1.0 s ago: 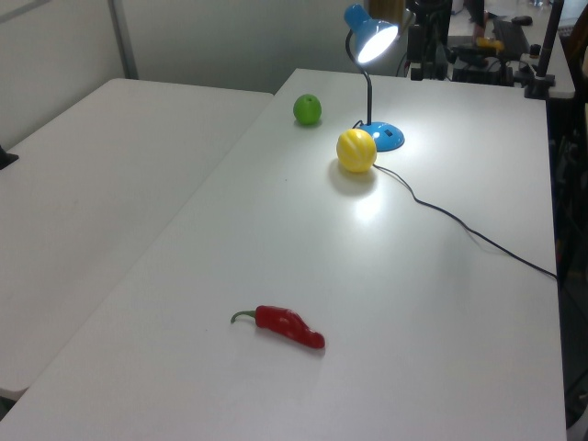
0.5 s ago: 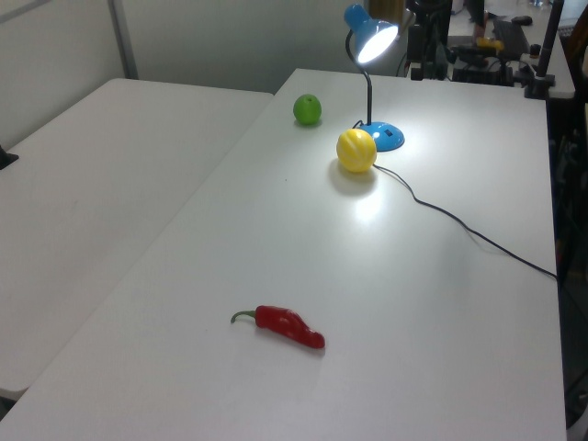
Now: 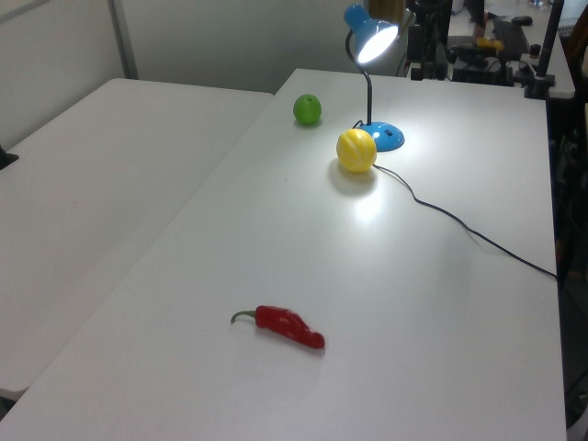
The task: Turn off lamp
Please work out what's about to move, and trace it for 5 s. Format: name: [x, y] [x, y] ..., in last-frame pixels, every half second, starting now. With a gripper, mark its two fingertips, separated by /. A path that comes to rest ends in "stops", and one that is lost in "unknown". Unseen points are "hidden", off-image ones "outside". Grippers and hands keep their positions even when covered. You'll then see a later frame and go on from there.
gripper: [430, 62]/[418, 79] [428, 67]/[419, 81] [424, 77]/[423, 77] [421, 77]/[421, 77] [416, 102]/[416, 102] [413, 121]/[412, 121] [409, 134]/[409, 135] [402, 134]/[402, 134] [395, 130]/[394, 130] stops

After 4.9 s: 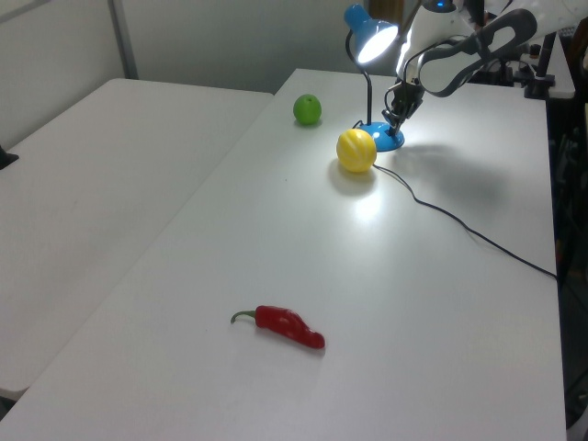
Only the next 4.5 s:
gripper: [394, 133]/[393, 133] [394, 134]/[394, 134] [394, 135]/[394, 135] [404, 141]/[404, 141] [397, 136]/[397, 136] [410, 111]/[409, 111] [424, 90]/[424, 90] [432, 73]/[425, 88] [430, 64]/[420, 82] [420, 67]/[409, 85]

